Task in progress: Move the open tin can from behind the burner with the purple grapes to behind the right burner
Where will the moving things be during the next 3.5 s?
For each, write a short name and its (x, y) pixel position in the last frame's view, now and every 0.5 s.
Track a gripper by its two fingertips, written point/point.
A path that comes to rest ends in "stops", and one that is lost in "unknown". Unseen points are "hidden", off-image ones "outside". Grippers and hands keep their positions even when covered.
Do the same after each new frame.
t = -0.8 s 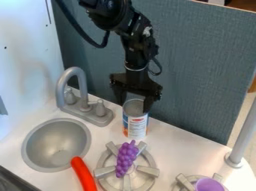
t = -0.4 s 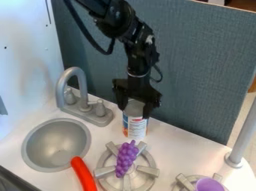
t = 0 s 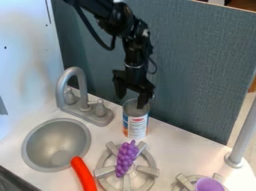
open tin can: (136, 119) (136, 119) (136, 119) (137, 119) (150, 123) (179, 138) (198, 150) (198, 150)
black robot gripper: (120, 99)/(140, 108) (115, 99)/(133, 110) (115, 100)/(133, 112) (120, 104)/(138, 114) (134, 115)/(152, 122) (162, 131)/(182, 137) (178, 141)/(199, 146) (170, 109)/(193, 117)

